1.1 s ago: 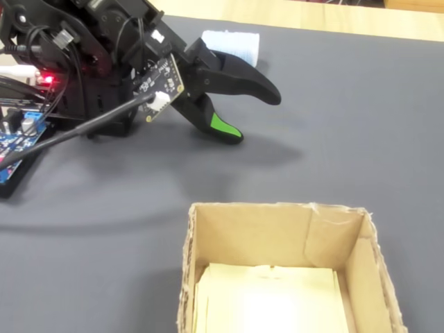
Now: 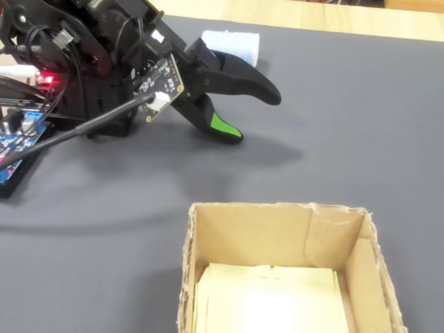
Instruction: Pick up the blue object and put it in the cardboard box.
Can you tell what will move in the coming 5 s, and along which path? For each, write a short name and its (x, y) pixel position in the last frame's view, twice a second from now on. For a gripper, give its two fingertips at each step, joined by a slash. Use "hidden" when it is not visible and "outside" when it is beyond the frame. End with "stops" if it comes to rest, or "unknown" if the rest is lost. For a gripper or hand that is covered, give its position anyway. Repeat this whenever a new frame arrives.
black gripper with green pad: (279, 102)/(241, 139) (279, 103)/(241, 139) (275, 103)/(242, 134) (257, 102)/(248, 107) (239, 101)/(253, 80) (225, 99)/(257, 59) (239, 78)/(261, 41) (235, 62)/(247, 24) (225, 63)/(235, 26) (224, 68)/(234, 35) (223, 72)/(234, 44)

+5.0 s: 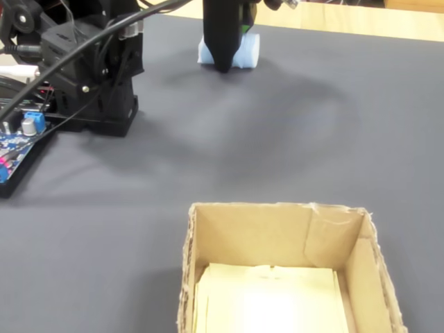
light blue foam roll: (229, 50) (259, 45) (293, 43) (313, 53) (331, 84) (332, 171) (328, 228) (324, 285) (321, 331) stops
black gripper with green pad: (223, 72)/(234, 44) (252, 65)/(266, 39) (280, 65)/(305, 36) (325, 56)/(315, 64) (359, 82)/(319, 106) (350, 188)/(314, 185) (354, 157)/(318, 170) (358, 126)/(323, 156) (364, 80)/(328, 126) (347, 38)/(308, 88) (297, 81)/(258, 120)

